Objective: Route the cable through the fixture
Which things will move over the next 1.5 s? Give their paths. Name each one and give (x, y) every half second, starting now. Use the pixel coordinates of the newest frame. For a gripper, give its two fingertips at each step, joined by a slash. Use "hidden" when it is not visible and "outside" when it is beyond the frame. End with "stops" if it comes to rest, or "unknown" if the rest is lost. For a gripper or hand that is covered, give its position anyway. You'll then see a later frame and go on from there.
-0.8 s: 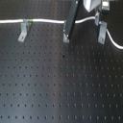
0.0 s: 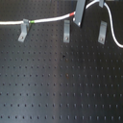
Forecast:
white cable: (71, 14) (71, 22) (70, 22) (67, 23)
robot gripper: (101, 7)/(101, 3) (98, 9)/(98, 5) (97, 13)/(97, 9) (93, 17)/(94, 13)

